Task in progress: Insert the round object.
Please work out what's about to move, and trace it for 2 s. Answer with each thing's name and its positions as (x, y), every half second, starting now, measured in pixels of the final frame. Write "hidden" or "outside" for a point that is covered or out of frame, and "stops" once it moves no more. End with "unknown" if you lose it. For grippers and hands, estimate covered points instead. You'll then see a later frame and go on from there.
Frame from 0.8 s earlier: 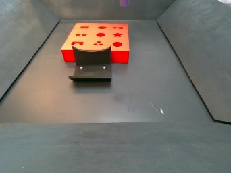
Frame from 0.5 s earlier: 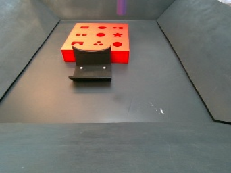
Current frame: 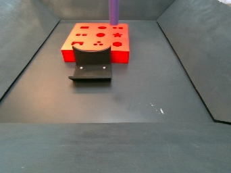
purple cylindrical peg: (114, 12) (107, 16) (100, 18) stops

